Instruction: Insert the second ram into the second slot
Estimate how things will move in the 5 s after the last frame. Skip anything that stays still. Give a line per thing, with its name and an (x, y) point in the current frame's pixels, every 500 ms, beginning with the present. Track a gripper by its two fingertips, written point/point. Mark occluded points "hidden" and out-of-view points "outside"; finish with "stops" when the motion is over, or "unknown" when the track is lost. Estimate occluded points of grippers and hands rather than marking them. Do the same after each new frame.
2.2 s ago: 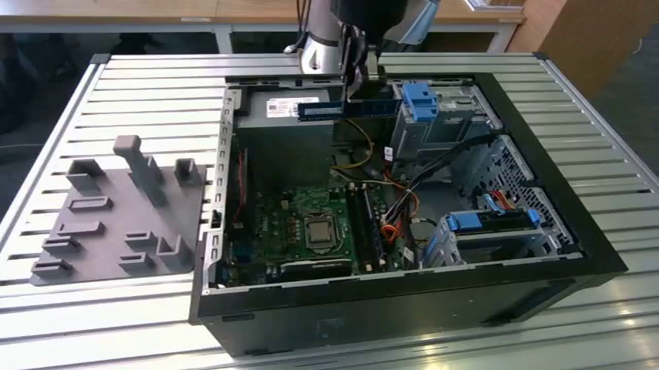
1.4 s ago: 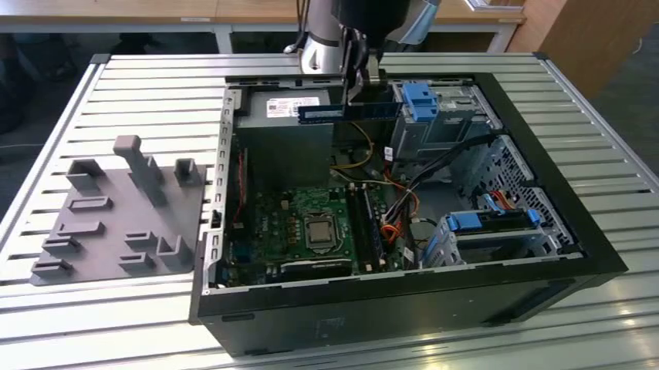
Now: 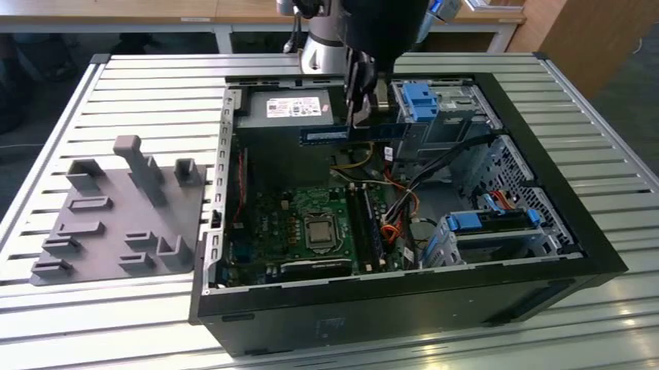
blue RAM stick: (352, 134) (353, 137) (354, 138) (355, 139) (356, 140) (356, 140) (357, 141) (358, 143) (359, 144) stops

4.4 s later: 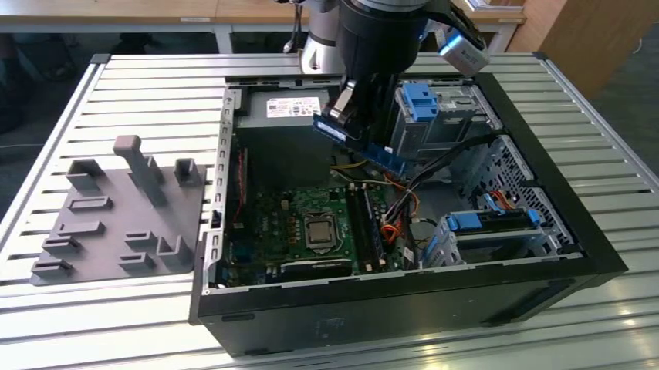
blue RAM stick: (359, 146) (360, 148) (360, 150) (361, 152) (361, 154) (362, 156) (362, 158) (362, 160) (362, 162) (362, 165) (363, 168)

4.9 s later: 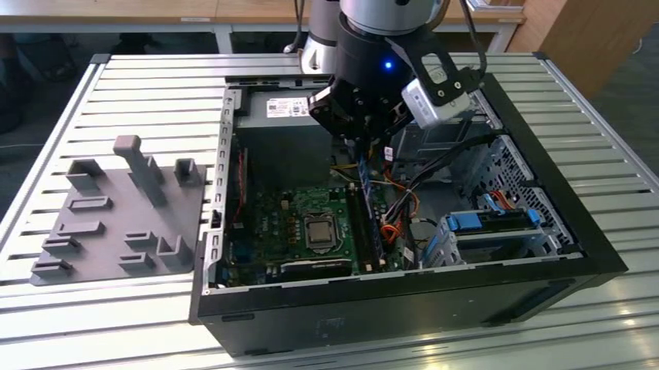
blue RAM stick: (362, 166) (366, 174) (368, 181) (368, 190) (367, 197) (366, 202) (366, 208) (366, 209) (365, 212) stops
gripper: (362, 156)/(359, 156) (364, 160)/(361, 160) (368, 166)/(365, 166) (368, 174)/(365, 174) (367, 180)/(364, 180) (366, 184)/(364, 185) (365, 188)/(363, 189) (365, 189)/(363, 190) (365, 193)/(362, 193) stops

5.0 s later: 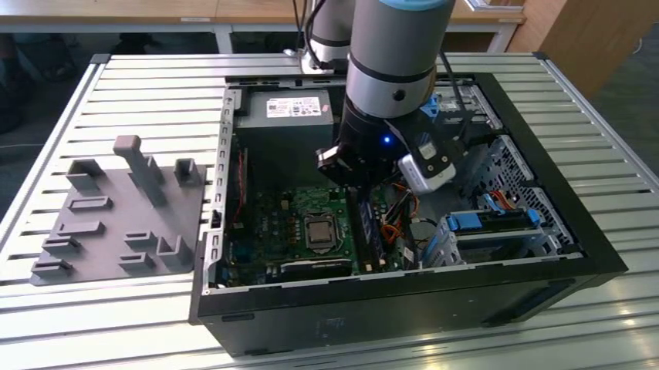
gripper: (363, 198)/(361, 198) (363, 201)/(360, 201) (362, 205)/(360, 205) (362, 208)/(360, 208) (362, 211)/(359, 211) (361, 214)/(359, 214) stops

